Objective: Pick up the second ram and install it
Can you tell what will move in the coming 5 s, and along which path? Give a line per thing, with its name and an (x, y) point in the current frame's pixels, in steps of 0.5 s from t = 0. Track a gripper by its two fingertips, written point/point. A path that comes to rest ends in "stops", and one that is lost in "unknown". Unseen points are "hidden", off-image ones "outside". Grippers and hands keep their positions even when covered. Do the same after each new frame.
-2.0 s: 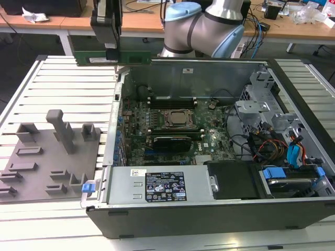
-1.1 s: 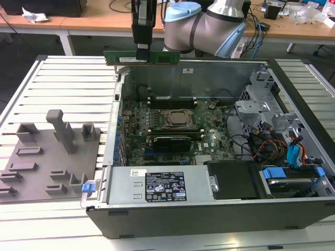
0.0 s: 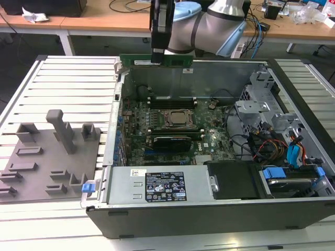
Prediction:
green RAM stick: (156, 61) (165, 63) (173, 65) (178, 66) (183, 67) (188, 68) (196, 71) (203, 75) (207, 79) (208, 82) (208, 85)
gripper: (158, 59)/(158, 60) (168, 61)/(168, 62) (174, 63)/(174, 64) (179, 64)/(179, 65) (185, 66)/(185, 67) (190, 67)/(190, 68) (197, 69)/(197, 70) (203, 73)/(203, 74) (206, 77)/(207, 78) (207, 81)/(208, 82) (208, 83)/(208, 84)

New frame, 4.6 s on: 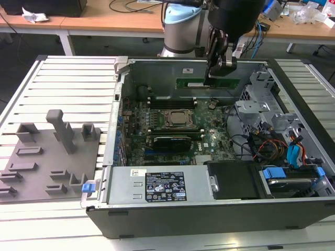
green RAM stick: (208, 83) (208, 86) (208, 89) (207, 92) (206, 95) (205, 98) (205, 98) (205, 99) (205, 100) (204, 102) (204, 104)
gripper: (208, 81)/(208, 82) (208, 84)/(209, 85) (209, 87)/(209, 88) (207, 89)/(207, 91) (206, 94)/(206, 95) (205, 96)/(206, 97) (205, 96)/(206, 97) (205, 97)/(205, 98) (205, 99)/(205, 100) (204, 101)/(204, 102) (203, 103)/(204, 104)

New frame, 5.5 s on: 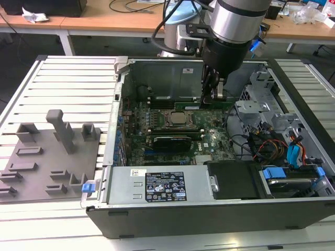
green RAM stick: (203, 107) (203, 108) (202, 110) (202, 112) (201, 114) (201, 115) (200, 116) (200, 118) (196, 119) (191, 120) (187, 120)
gripper: (203, 105)/(203, 106) (203, 107)/(203, 108) (202, 109)/(202, 110) (202, 111)/(202, 112) (201, 112)/(201, 114) (201, 114)/(201, 115) (201, 115)/(201, 116) (200, 116)/(201, 117) (200, 117)/(200, 118) (194, 118)/(194, 119) (186, 119)/(186, 120)

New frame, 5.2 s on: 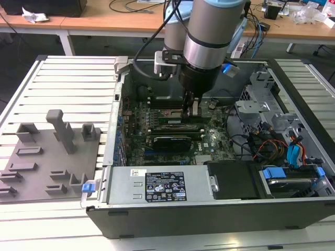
green RAM stick: (185, 121) (182, 122) (181, 123) (180, 124) (179, 125) (178, 126) (177, 128) stops
gripper: (184, 119)/(184, 120) (181, 121)/(181, 122) (181, 121)/(181, 122) (180, 122)/(180, 123) (178, 124)/(178, 125) (177, 126)/(177, 127) (177, 126)/(177, 127) (177, 127)/(177, 128) (177, 127)/(177, 128) (177, 127)/(177, 130) (177, 120)/(178, 123)

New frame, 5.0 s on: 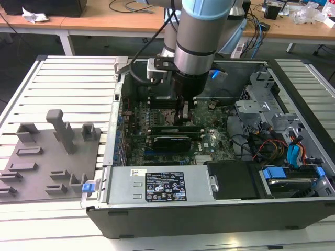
gripper: (177, 120)/(178, 123) (178, 118)/(178, 118) (182, 118)/(182, 119) (186, 120)/(186, 120) (191, 122)/(191, 122) (194, 124)/(194, 124) (193, 124)/(193, 124) (184, 124)/(184, 124) (176, 124)/(176, 124) (169, 125)/(169, 125) (166, 126)/(166, 126)

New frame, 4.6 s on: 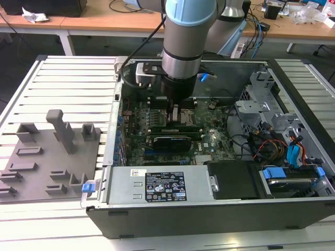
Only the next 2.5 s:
gripper: (168, 125)/(168, 125) (166, 126)/(166, 126) (166, 125)/(166, 125) (176, 121)/(176, 121) (178, 114)/(178, 114) (179, 108)/(179, 108)

